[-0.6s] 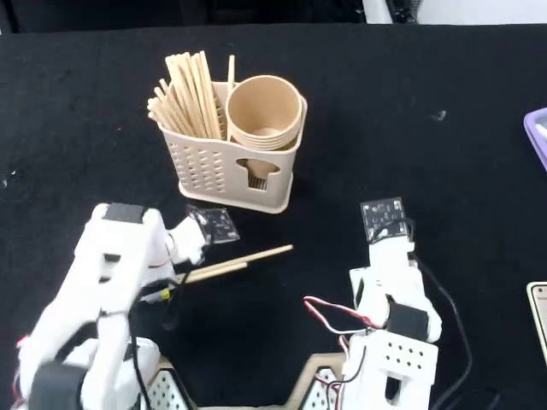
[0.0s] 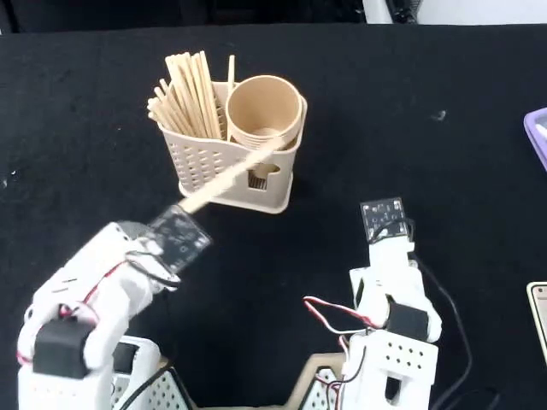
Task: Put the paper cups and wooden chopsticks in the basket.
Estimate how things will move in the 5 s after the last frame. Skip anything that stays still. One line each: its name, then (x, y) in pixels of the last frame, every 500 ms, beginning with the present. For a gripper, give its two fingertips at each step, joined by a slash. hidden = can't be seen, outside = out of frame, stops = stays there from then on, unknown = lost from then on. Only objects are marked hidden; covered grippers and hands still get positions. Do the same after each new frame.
wooden chopstick: (208, 193) (198, 146) (188, 99) (179, 51) (187, 77) (195, 109) stops
wooden chopstick: (172, 220) (177, 173) (182, 126) (187, 79) (206, 95) (232, 113) stops
left gripper: (166, 234)/(158, 225) (176, 181)/(166, 177) (186, 129)/(174, 128) (196, 76)/(182, 80) (200, 85)/(182, 88) (164, 117)/(146, 118) (113, 195)/(103, 195) (119, 250)/(110, 250) (135, 274)/(126, 274) (140, 281)/(132, 281) (142, 282)/(134, 282)
right gripper: (379, 265)/(370, 266) (379, 265)/(370, 266) (379, 265)/(370, 266) (379, 265)/(370, 266) (379, 265)/(370, 266) (379, 264)/(370, 266) (376, 260)/(367, 262) (368, 250)/(360, 251) (363, 260)/(355, 261) (360, 271)/(352, 272) (361, 275)/(353, 276)

